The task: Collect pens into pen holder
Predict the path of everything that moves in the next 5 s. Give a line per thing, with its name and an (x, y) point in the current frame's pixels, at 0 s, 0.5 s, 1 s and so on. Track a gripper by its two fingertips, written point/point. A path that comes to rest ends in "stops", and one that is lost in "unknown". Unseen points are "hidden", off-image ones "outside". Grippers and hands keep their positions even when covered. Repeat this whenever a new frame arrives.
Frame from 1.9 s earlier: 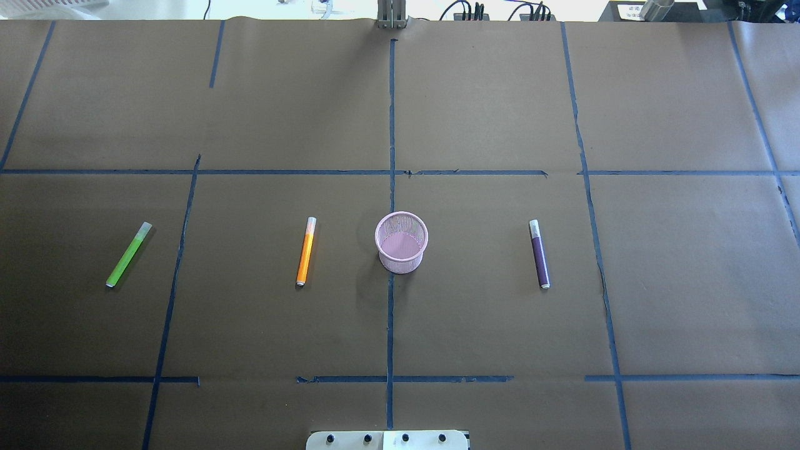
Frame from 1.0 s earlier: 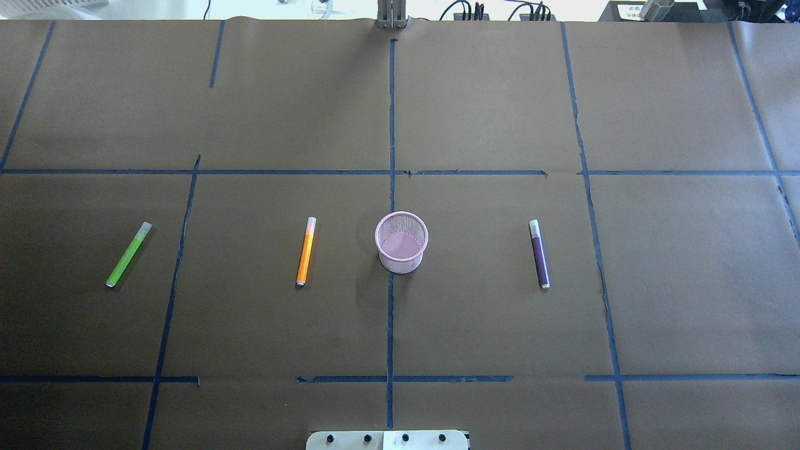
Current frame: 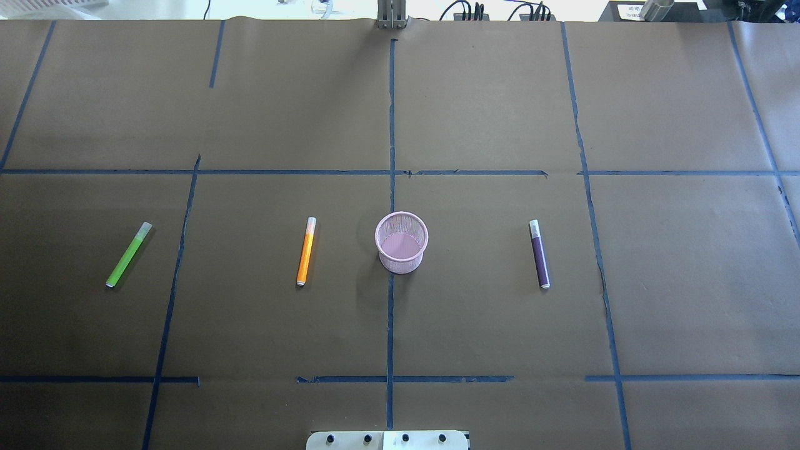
green pen: (129, 255) (129, 255) (129, 255) (129, 255) (129, 255) (129, 255) (129, 254) (131, 250) (199, 216) (278, 204) (325, 196)
robot's left gripper: outside (69, 220)/(105, 241) (86, 223)/(122, 245) (106, 226)/(138, 245) (113, 235)/(140, 252) (119, 241)/(140, 255) (122, 244)/(137, 254) (130, 245)/(136, 249) (192, 209)/(200, 213) (276, 199)/(285, 201) (337, 190)/(346, 191)

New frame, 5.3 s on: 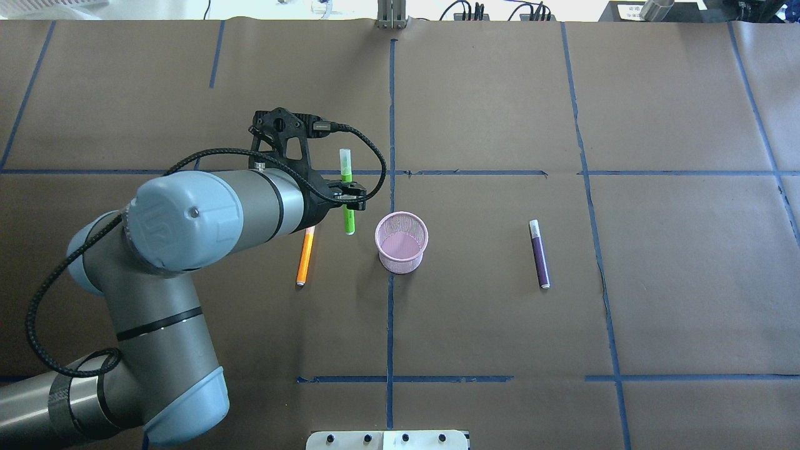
green pen: (348, 191) (384, 203) (399, 211) (399, 226) (399, 235) stops
robot's left gripper: (355, 190)/(365, 191) (387, 202)/(397, 204) (389, 206)/(403, 208) (369, 205)/(421, 213) (354, 189)/(406, 195) (260, 173)/(311, 180) (211, 172)/(263, 186) (208, 172)/(261, 186) (209, 171)/(262, 185) (208, 170)/(261, 184) (195, 175)/(249, 189)
robot's right gripper: outside outside outside outside outside outside outside outside outside outside (764, 203)/(773, 203)

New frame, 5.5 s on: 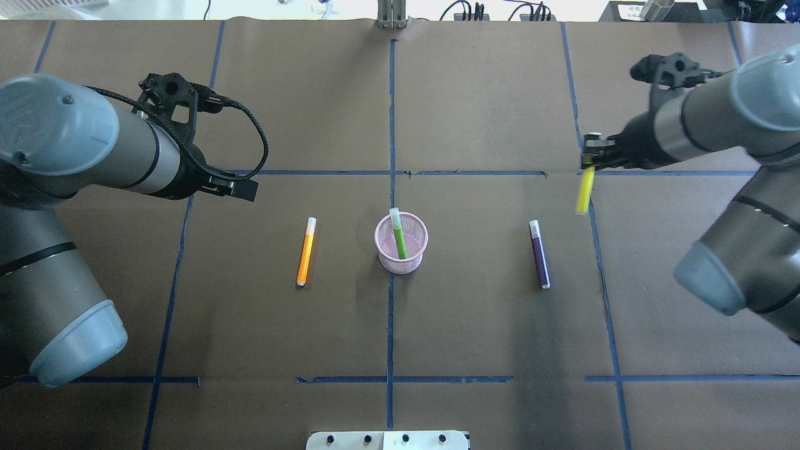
yellow pen: (588, 174) (460, 180) (416, 200) (408, 210) hidden (414, 240) stops
robot's left gripper: (193, 177)/(247, 191) (195, 178)/(249, 192) (197, 178)/(251, 192) (200, 179)/(254, 192) (216, 181)/(269, 193) (249, 191)/(298, 203) (268, 215)/(315, 222) (274, 228)/(320, 236) (284, 232)/(328, 241) (287, 235)/(326, 244) (294, 239)/(322, 245)
robot's right gripper: (588, 165)/(597, 166) (451, 168)/(461, 171) (411, 192)/(421, 193) (403, 199)/(416, 201) (386, 208)/(436, 213) (399, 208)/(453, 216) (462, 200)/(512, 213) (483, 199)/(533, 213) (495, 203)/(545, 217) (506, 210)/(555, 223) (506, 213)/(555, 227)

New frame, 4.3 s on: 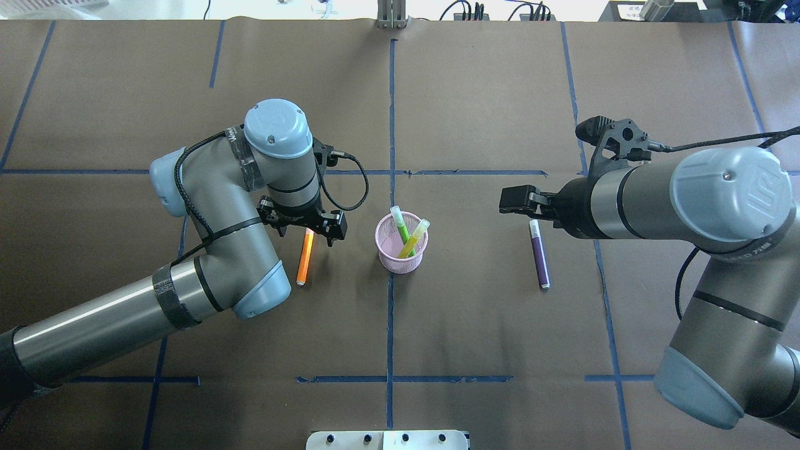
orange pen: (306, 251) (306, 251) (306, 251) (304, 249) (307, 248) (338, 199) (367, 184) (391, 203) (392, 214) (404, 237) (408, 244)
robot's left gripper: (285, 233)/(328, 243) (291, 237)/(325, 244) (294, 242)/(318, 247) (300, 243)/(312, 246) (309, 238)/(318, 240) (335, 196)/(344, 198) (381, 162)/(391, 163) (393, 192)/(403, 193) (385, 206)/(395, 206) (384, 209)/(406, 211) (375, 209)/(418, 214)
robot's right gripper: (503, 207)/(552, 221) (506, 212)/(556, 225) (506, 214)/(555, 227) (505, 214)/(555, 227) (506, 213)/(555, 227) (514, 216)/(563, 229) (535, 220)/(586, 230) (543, 219)/(593, 228) stops

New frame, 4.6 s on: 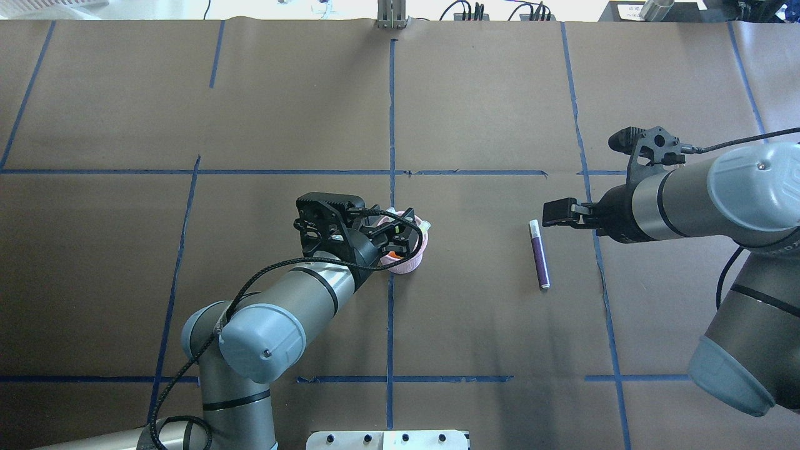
purple pen: (540, 254) (540, 254) (540, 254) (540, 254) (540, 254) (540, 254) (540, 254) (540, 254) (540, 254) (540, 254) (524, 242)
robot's left gripper: (382, 209)/(410, 212) (373, 208)/(418, 215) (339, 189)/(385, 200) (275, 180)/(320, 190) (254, 178)/(300, 187) (252, 180)/(298, 187) stops
robot's right gripper: (545, 221)/(595, 229) (553, 221)/(603, 227) (575, 216)/(622, 219) (542, 217)/(587, 222) (527, 244)/(572, 249) (523, 256)/(566, 259) (527, 257)/(556, 259) (527, 254)/(553, 256) (524, 250)/(551, 251) (532, 251)/(544, 252) (530, 243)/(538, 244)

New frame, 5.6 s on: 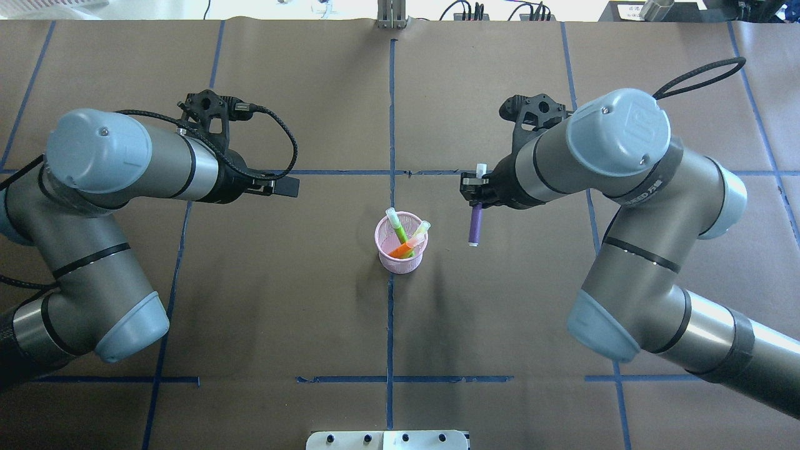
purple pen: (478, 205) (433, 192) (409, 193) (406, 203) (406, 215) (407, 228) (409, 233) stops
robot's left gripper: (249, 182)/(295, 189) (246, 183)/(292, 191) (242, 185)/(288, 193) (243, 187)/(289, 194) (244, 188)/(290, 195) (244, 187)/(290, 194) (240, 188)/(286, 196) (202, 186)/(246, 200) (108, 177)/(151, 200) outside/(42, 190) outside
robot's right gripper: (461, 196)/(471, 198) (417, 181)/(426, 183) (404, 184)/(414, 186) (400, 199)/(409, 202) (402, 210)/(411, 212) (401, 213)/(412, 215) (377, 199)/(429, 211) (443, 178)/(495, 192) (550, 167)/(602, 176) (684, 168)/(737, 168) outside

